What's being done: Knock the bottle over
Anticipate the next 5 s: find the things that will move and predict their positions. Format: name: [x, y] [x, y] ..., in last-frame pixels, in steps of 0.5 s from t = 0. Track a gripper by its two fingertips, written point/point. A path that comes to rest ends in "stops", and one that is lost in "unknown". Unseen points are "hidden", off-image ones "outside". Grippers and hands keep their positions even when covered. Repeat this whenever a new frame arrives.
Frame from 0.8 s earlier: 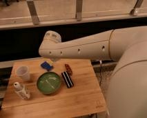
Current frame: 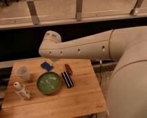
robot's right gripper: [52, 64]/[65, 54] [52, 64]/[65, 54] [54, 63]/[63, 55] [58, 60]/[59, 58] [46, 64]/[47, 63] [34, 74]/[35, 73] [32, 76]/[33, 76] [25, 86]/[26, 85] [20, 98]/[20, 97] [18, 101]/[19, 100] [17, 96]/[17, 95]

